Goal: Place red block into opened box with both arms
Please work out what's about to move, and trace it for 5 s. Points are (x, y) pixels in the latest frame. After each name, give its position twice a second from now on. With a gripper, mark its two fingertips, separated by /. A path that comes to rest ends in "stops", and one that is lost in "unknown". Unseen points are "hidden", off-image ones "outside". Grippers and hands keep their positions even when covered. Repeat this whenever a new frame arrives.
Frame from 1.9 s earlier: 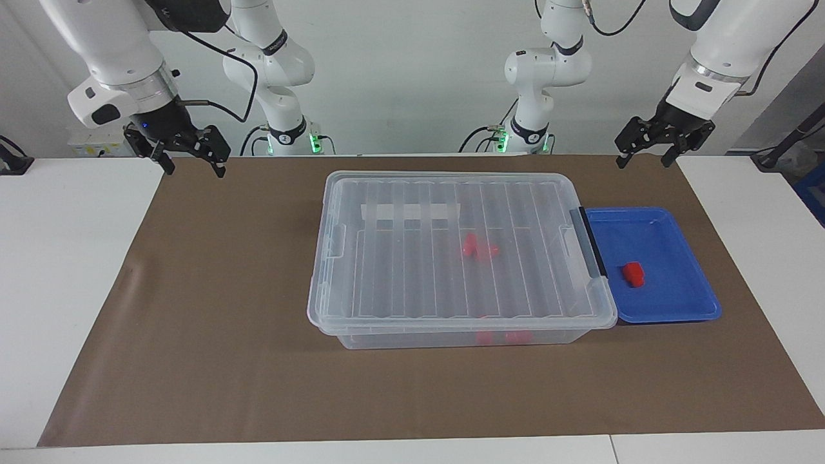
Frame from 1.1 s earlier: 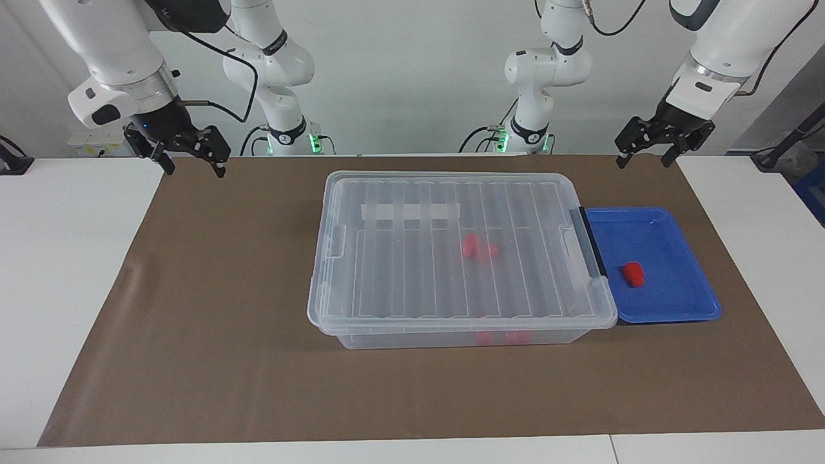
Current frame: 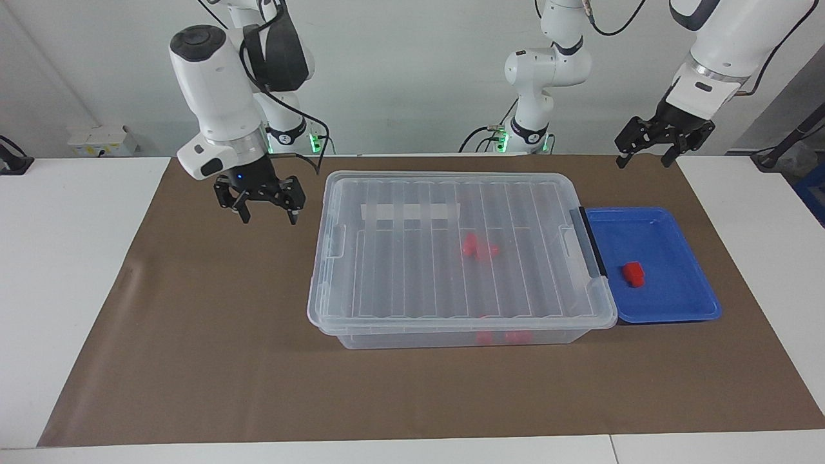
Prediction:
clear plastic lid: (455, 244) (455, 244) (455, 244) (439, 244) (406, 244) (377, 242) (357, 241) (350, 241) stops
robot's left gripper: (623, 164)/(665, 162) (623, 164)/(665, 162) (623, 164)/(665, 162) (623, 164)/(665, 162) (623, 164)/(665, 163) (626, 167)/(668, 165) (626, 191)/(666, 188) (630, 209)/(670, 208) (636, 225)/(673, 225) (620, 239)/(657, 240) (617, 255)/(654, 259)
robot's right gripper: (255, 223)/(298, 225) (290, 247)/(331, 247) (289, 249)/(329, 250) (263, 254)/(303, 255) (236, 257)/(277, 256) (207, 256)/(249, 253) (187, 256)/(229, 251) (178, 255)/(220, 250) (182, 241)/(225, 238) (177, 204)/(222, 204) (169, 178)/(217, 179)

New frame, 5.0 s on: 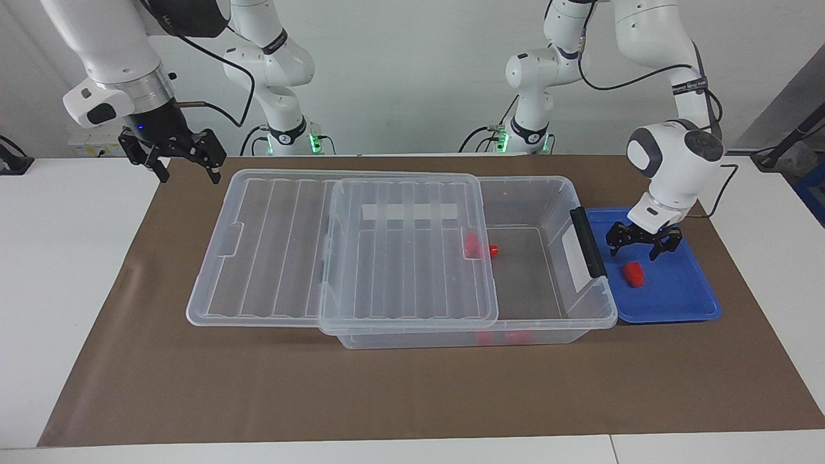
red block: (633, 273) (633, 273) (633, 273) (633, 274) (640, 267) (627, 238) (591, 227) (557, 245) (538, 266) (528, 280) (531, 288)
robot's left gripper: (616, 254)/(653, 257) (625, 262)/(661, 265) (620, 269)/(654, 268) (623, 273)/(640, 273) (631, 265)/(643, 265) (645, 220)/(659, 219) (566, 225)/(579, 222) (534, 249)/(546, 246) (534, 263)/(546, 261) (519, 282)/(532, 279) (523, 289)/(535, 286)

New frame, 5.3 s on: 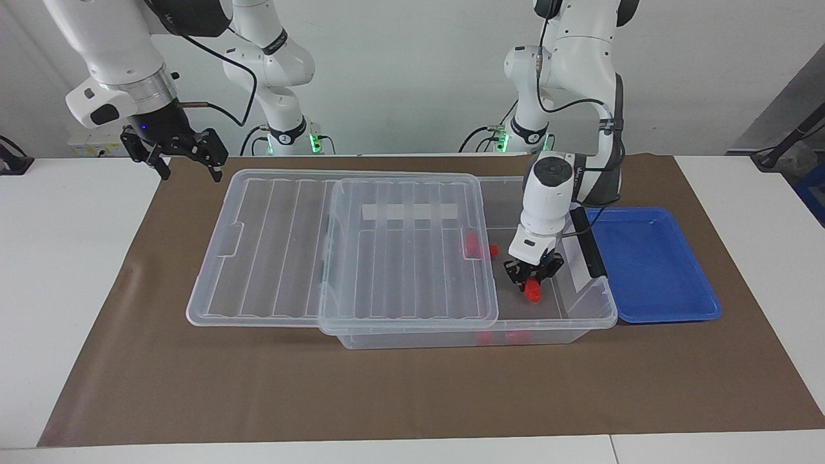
clear plastic lid: (348, 241) (348, 241) (348, 241) (348, 241) (348, 241) (348, 241) (348, 241) (348, 241) (360, 242) (376, 242) (411, 242)
robot's left gripper: (524, 291)/(536, 289) (525, 293)/(542, 289) (519, 292)/(552, 285) (522, 286)/(555, 279) (516, 277)/(550, 270) (520, 260)/(555, 251) (531, 238)/(567, 227) (594, 193)/(636, 186) (635, 182)/(679, 178) (638, 184)/(682, 180) (628, 185)/(673, 183)
robot's right gripper: (168, 176)/(217, 179) (168, 177)/(216, 179) (167, 178)/(215, 180) (162, 177)/(210, 180) (158, 198)/(195, 202) (173, 234)/(174, 234) (175, 251)/(175, 251) (185, 262)/(185, 262) (203, 262)/(203, 262) (230, 262)/(230, 262) (266, 259)/(266, 259)

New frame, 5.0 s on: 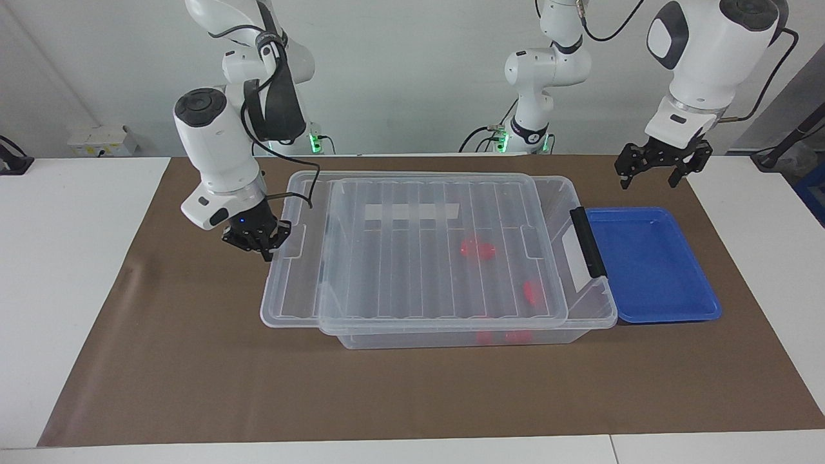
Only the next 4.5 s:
clear plastic lid: (412, 242) (429, 242) (437, 242) (446, 243) (454, 244) stops
robot's left gripper: (628, 185)/(672, 183) (621, 200)/(664, 198) (619, 203)/(662, 202) (623, 201)/(668, 200) (628, 198)/(673, 196) (636, 192)/(682, 189) (633, 192)/(679, 190) (641, 187)/(687, 185) stops
robot's right gripper: (267, 258)/(268, 258) (288, 255)/(288, 255) (299, 252)/(299, 252) (305, 250)/(306, 250) (311, 249)/(311, 249) (296, 249)/(309, 247) (222, 235)/(266, 232) (168, 199)/(216, 201) (173, 176)/(221, 178) (171, 170)/(219, 172)

